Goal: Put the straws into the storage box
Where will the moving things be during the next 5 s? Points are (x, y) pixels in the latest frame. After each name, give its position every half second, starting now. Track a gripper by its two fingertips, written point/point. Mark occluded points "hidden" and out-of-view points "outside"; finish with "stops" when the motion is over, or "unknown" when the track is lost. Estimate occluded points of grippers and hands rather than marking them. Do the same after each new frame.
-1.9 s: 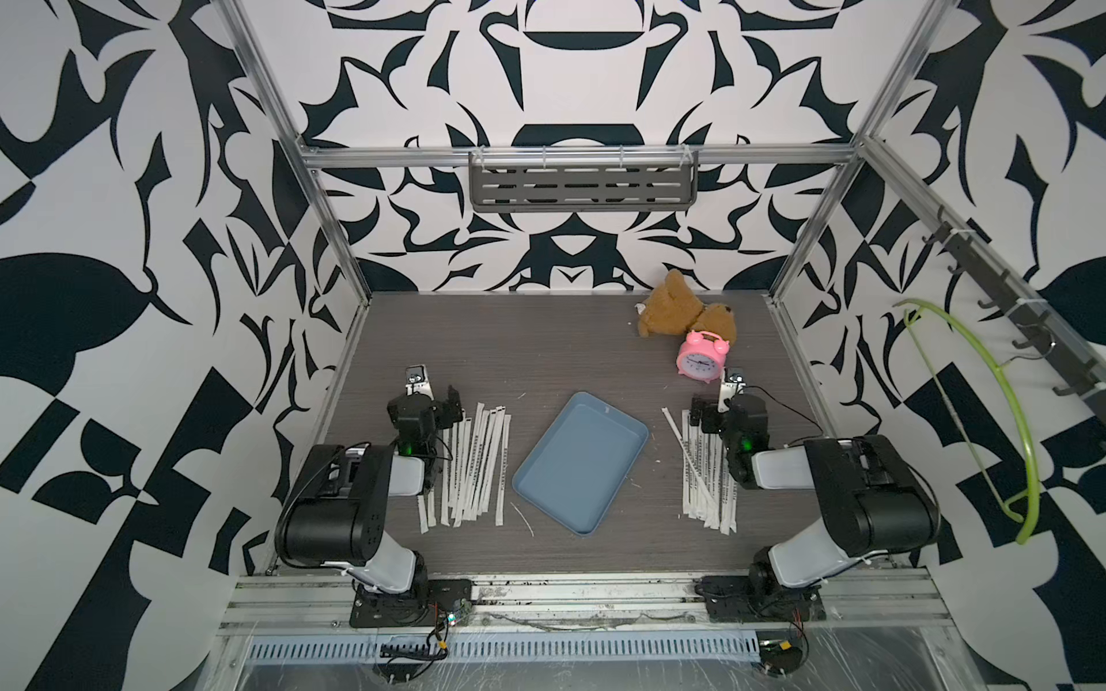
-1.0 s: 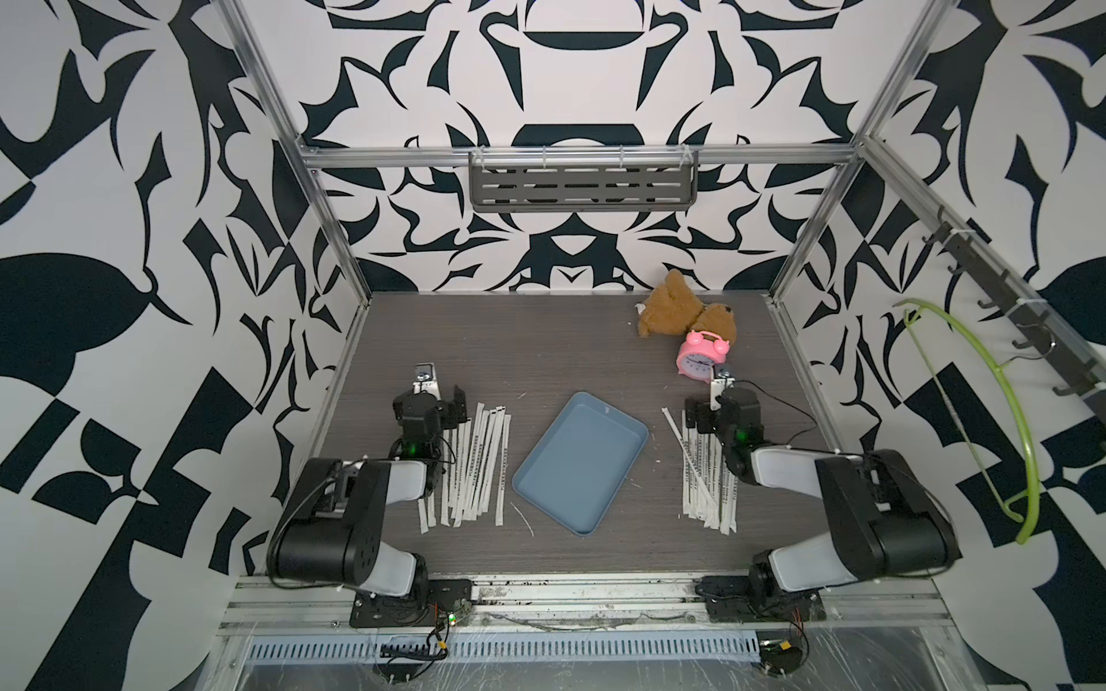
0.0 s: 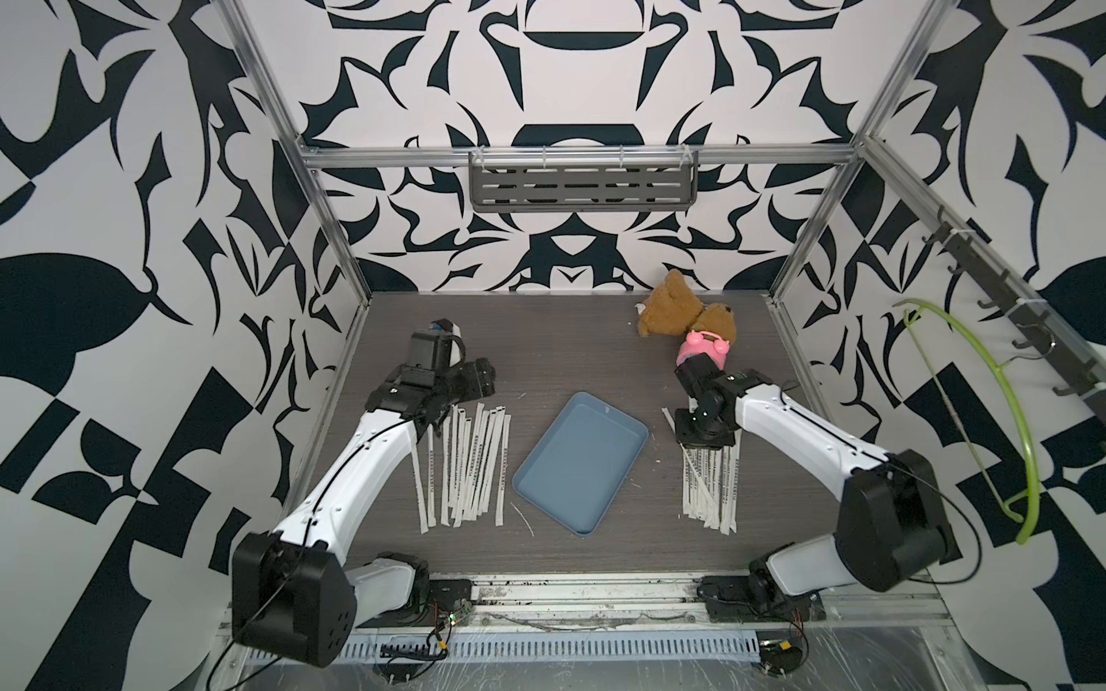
white paper-wrapped straw: (689, 456) (687, 457) (684, 458) (681, 460) (683, 458) (638, 456) (594, 455) (562, 454) stops
robot's left gripper: (461, 380)/(495, 373) (504, 402)/(537, 397) (514, 408)/(545, 404) (516, 409)/(547, 405) (517, 410)/(546, 407) (518, 422)/(546, 418) (515, 414)/(543, 410) (502, 421)/(530, 416) stops
robot's right gripper: (687, 442)/(697, 443) (675, 438)/(686, 438) (675, 437)/(683, 437) (677, 436)/(684, 437) (675, 438)/(679, 439) (668, 429)/(669, 429) (588, 426)/(588, 426) (578, 429)/(578, 429) (564, 438)/(564, 438) stops

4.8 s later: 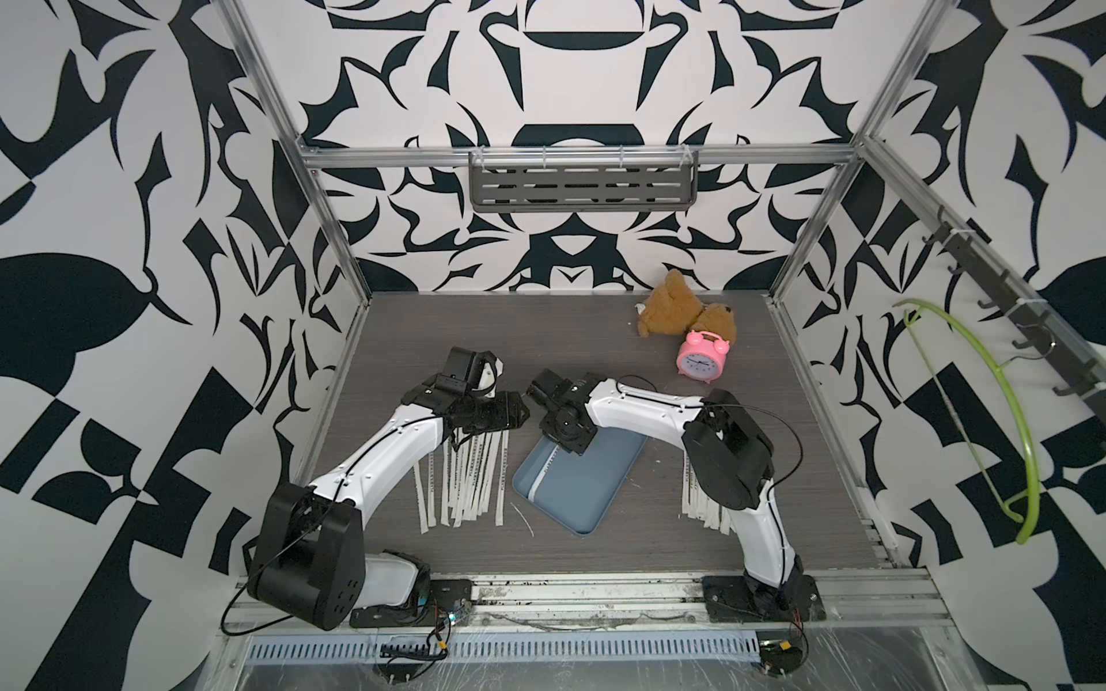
white paper-wrapped straw: (503, 468) (503, 468) (503, 468) (503, 468) (504, 468) (503, 461) (521, 451) (574, 453) (563, 455) stops
robot's left gripper: (501, 419)/(528, 414) (497, 423)/(522, 419) (486, 442)/(508, 437) (490, 458)/(506, 453) (501, 454)/(512, 452) (506, 450)/(508, 450) (520, 412)/(521, 412) (583, 433)/(584, 434) (570, 444)/(570, 444) (564, 443)/(568, 446) (557, 442)/(566, 447)
robot's right gripper: (559, 439)/(564, 443) (567, 443)/(571, 446) (558, 453)/(559, 454) (561, 437)/(564, 438) (579, 430)/(582, 431) (587, 427)/(590, 428) (601, 422)/(604, 423) (663, 402)/(666, 403) (661, 410)/(664, 411) stops

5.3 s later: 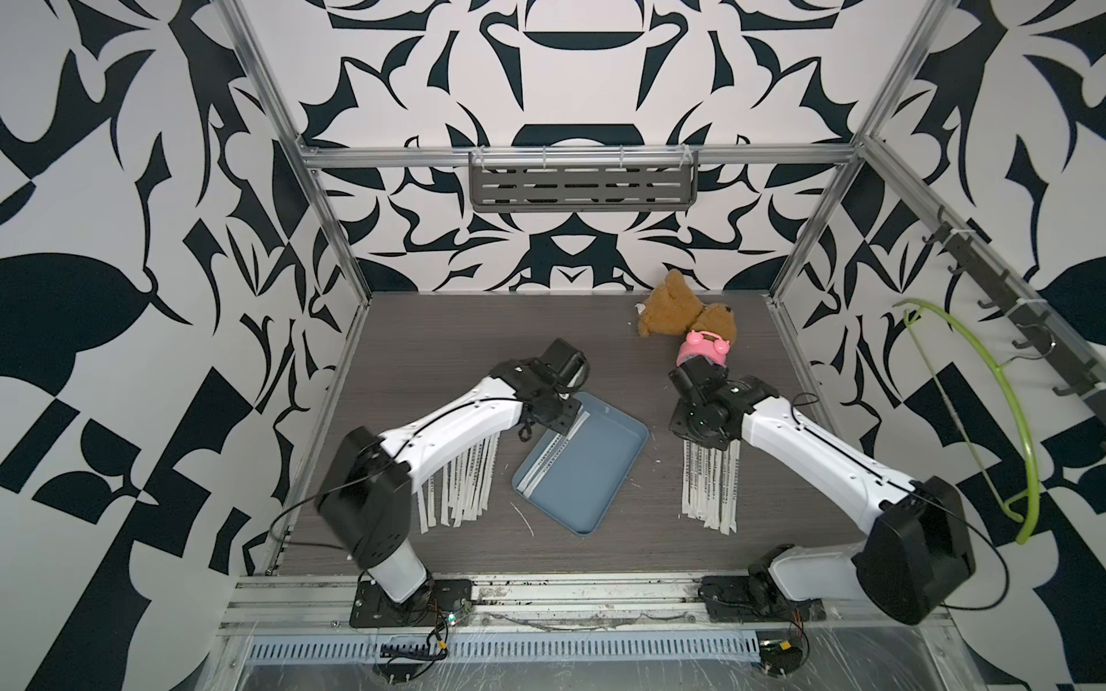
white paper-wrapped straw: (686, 461) (686, 461) (686, 461) (657, 459) (620, 456) (589, 455) (573, 457) (564, 457) stops
robot's left gripper: (547, 408)/(569, 418) (471, 405)/(505, 401) (482, 406)/(514, 400) (484, 409)/(515, 404) (480, 414)/(511, 409) (476, 417)/(507, 412) (474, 420)/(506, 416) (474, 421)/(505, 416) (474, 422)/(505, 417) (480, 425)/(504, 421) (492, 451)/(505, 449)
robot's right gripper: (686, 429)/(694, 433) (688, 461)/(696, 462) (681, 457)/(690, 458) (682, 458)/(685, 458) (666, 445)/(668, 446) (595, 447)/(595, 447) (572, 453)/(573, 454) (566, 454)/(569, 456) (561, 449)/(567, 452) (563, 443)/(573, 448) (616, 421)/(626, 424)

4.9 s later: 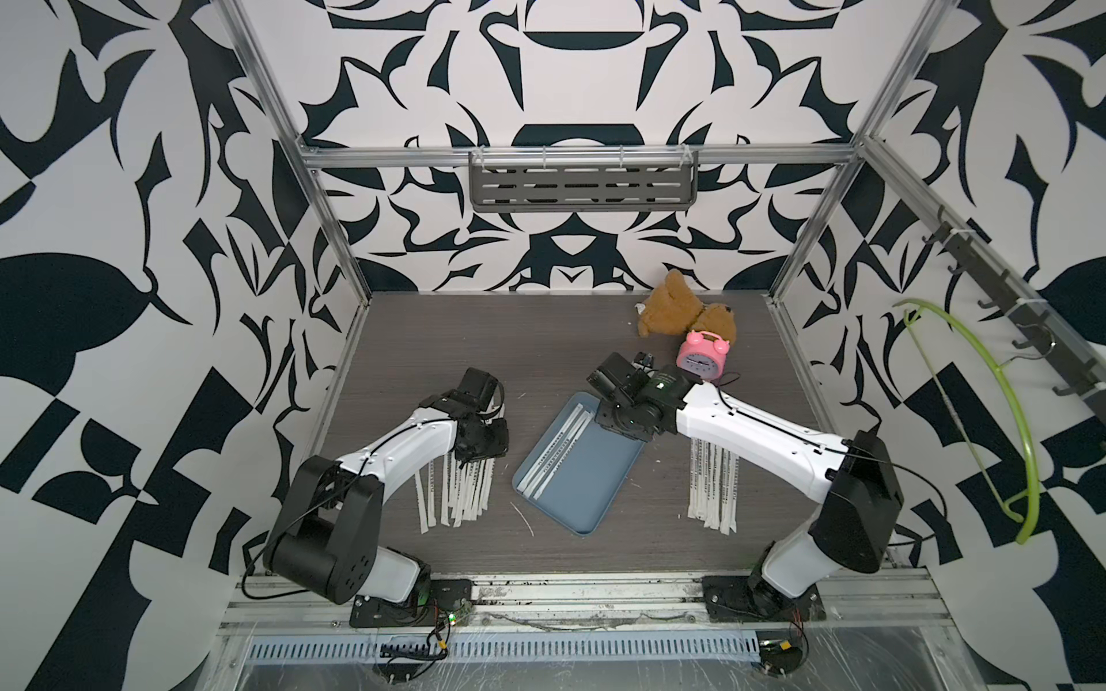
white paper-wrapped straw: (493, 460) (493, 460) (493, 460) (494, 458) (500, 448) (510, 432) (571, 456) stops
robot's left gripper: (492, 451)/(505, 449) (489, 445)/(500, 444) (494, 445)/(500, 445) (495, 446)/(503, 446) (498, 446)/(502, 446) (503, 419)/(505, 420) (580, 445)/(582, 446) (573, 455)/(575, 456) (568, 451)/(574, 455) (574, 425)/(586, 432) (503, 414)/(532, 414)
robot's right gripper: (609, 418)/(619, 422) (622, 430)/(632, 433) (627, 436)/(636, 439) (627, 435)/(636, 438) (628, 436)/(637, 438) (630, 435)/(638, 437) (672, 415)/(680, 419) (672, 422)/(679, 424) (672, 424)/(679, 427) (705, 449)/(710, 451) (695, 474)/(702, 475)

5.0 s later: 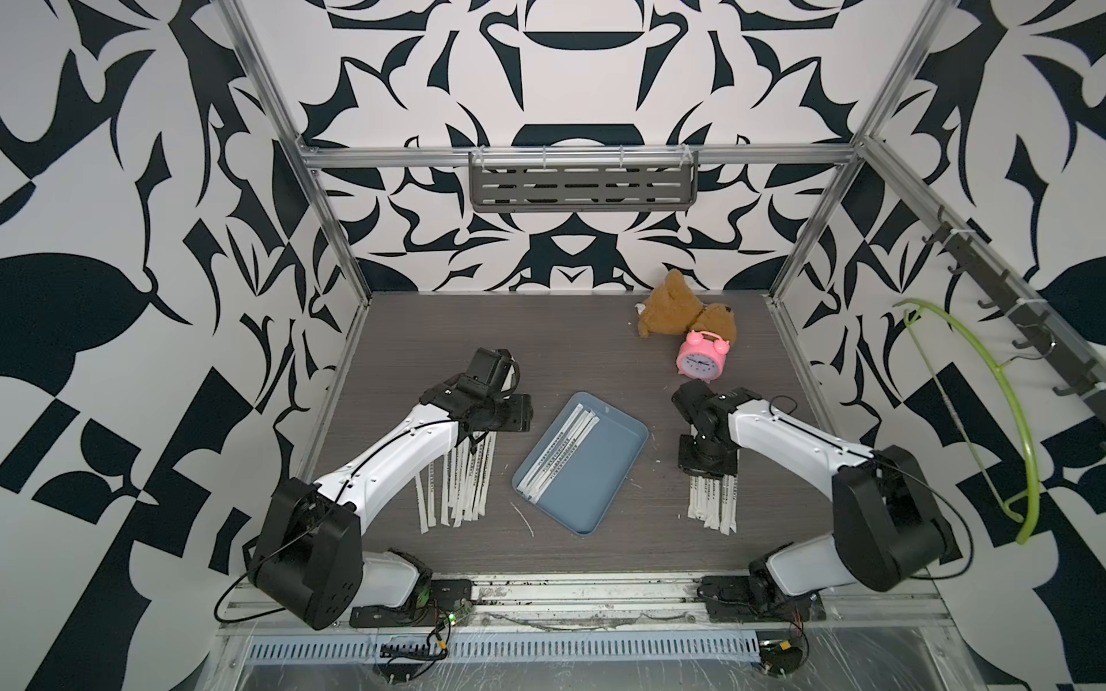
white paper-wrapped straw: (693, 465) (693, 465) (693, 465) (693, 465) (692, 465) (685, 466) (662, 464) (588, 456) (575, 462) stops
robot's right gripper: (695, 474)/(702, 475) (685, 466)/(693, 467) (673, 459)/(681, 461) (681, 461)/(688, 462) (687, 457)/(696, 459) (685, 461)/(690, 462) (671, 457)/(672, 457) (594, 446)/(594, 446) (575, 465)/(575, 465) (568, 465)/(571, 467) (565, 450)/(576, 458)

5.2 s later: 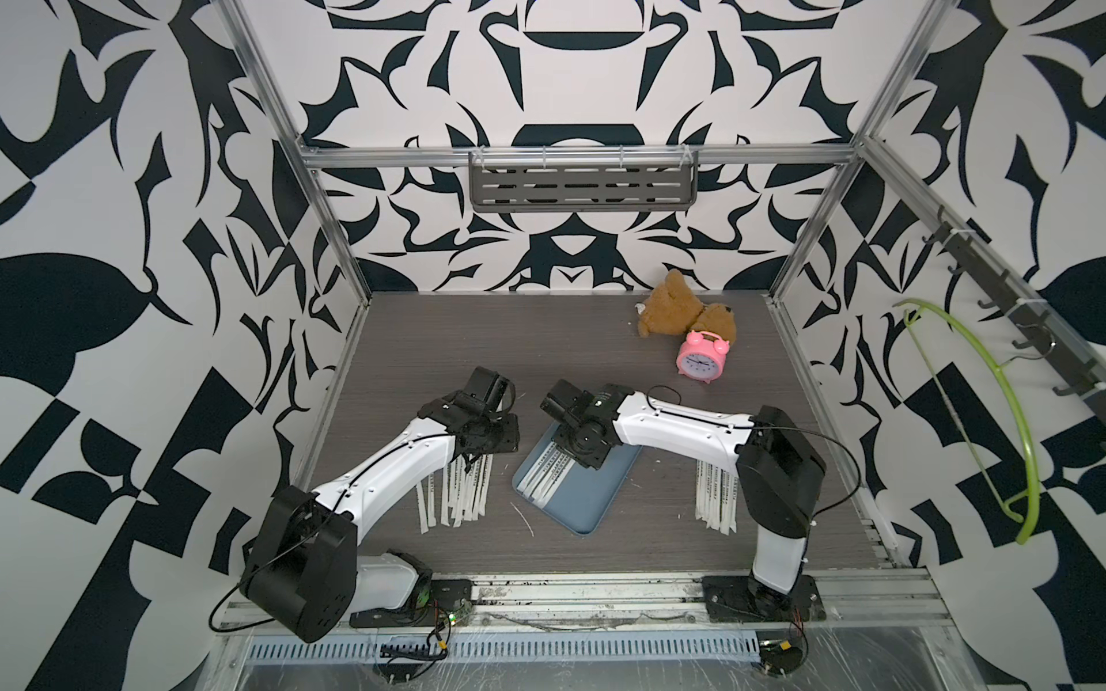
white paper-wrapped straw: (487, 463) (487, 463) (487, 463) (492, 459) (499, 430) (577, 461) stops
robot's left gripper: (498, 440)/(518, 438) (486, 461)/(502, 460) (485, 462)/(499, 461) (490, 459)/(495, 460) (499, 425)/(503, 426) (573, 462)/(577, 463) (575, 473)/(578, 474) (575, 473)/(578, 475) (570, 471)/(576, 476) (569, 460)/(580, 467) (574, 444)/(591, 452)
robot's right gripper: (568, 447)/(578, 454) (600, 434)/(610, 439) (608, 431)/(617, 435) (609, 432)/(618, 436) (614, 430)/(624, 434) (670, 407)/(679, 412) (668, 411)/(677, 416) (670, 417)/(679, 422) (671, 418)/(680, 423) (673, 420)/(682, 425) (685, 426)/(694, 431)

